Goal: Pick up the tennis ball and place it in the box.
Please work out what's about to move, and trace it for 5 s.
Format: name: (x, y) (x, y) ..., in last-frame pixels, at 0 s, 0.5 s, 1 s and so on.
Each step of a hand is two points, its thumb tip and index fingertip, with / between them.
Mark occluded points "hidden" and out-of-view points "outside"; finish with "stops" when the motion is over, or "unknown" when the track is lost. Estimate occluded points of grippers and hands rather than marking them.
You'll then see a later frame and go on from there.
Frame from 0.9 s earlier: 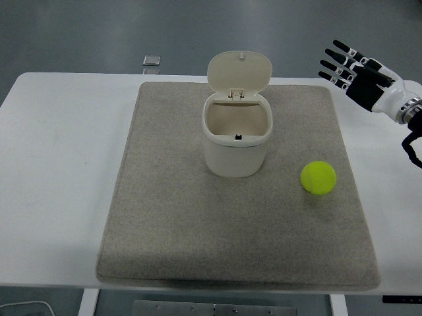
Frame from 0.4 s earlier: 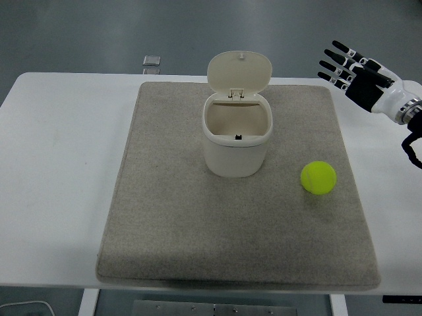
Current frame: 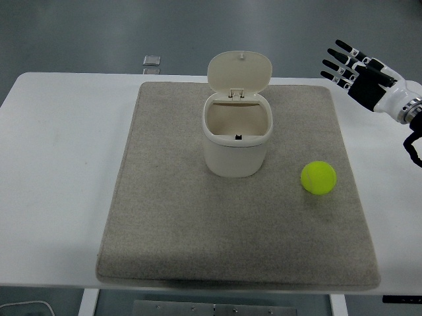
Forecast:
yellow-green tennis ball: (318, 178) (318, 178) (318, 178) (318, 178) (318, 178) (318, 178) (318, 178) (318, 178) (318, 177) (320, 168) (320, 131)
black and white robot hand: (356, 68)/(336, 41) (359, 61)/(342, 35) (363, 57)/(347, 30) (331, 71)/(337, 41) (343, 115)/(334, 70) (338, 166)/(318, 122) (333, 197)/(307, 154) (326, 197)/(303, 158) (321, 195)/(300, 163) (321, 186)/(302, 157) (320, 151)/(300, 117)

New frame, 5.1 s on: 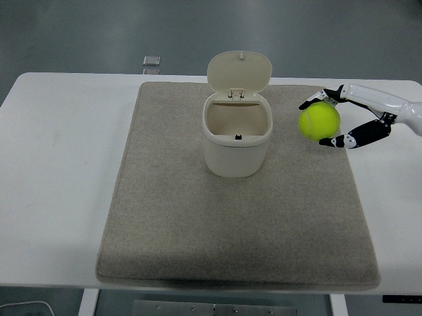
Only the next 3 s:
yellow-green tennis ball: (319, 122) (268, 107) (245, 110) (242, 114) (238, 129) (241, 130) (242, 130)
cream box with hinged lid: (237, 121) (237, 121) (237, 121) (237, 118) (238, 113) stops
black and white robot hand: (320, 142)/(299, 108) (269, 130)/(247, 92) (246, 131)/(225, 94) (246, 129)/(226, 88) (262, 129)/(241, 79) (305, 114)/(292, 69) (324, 86)/(330, 55)

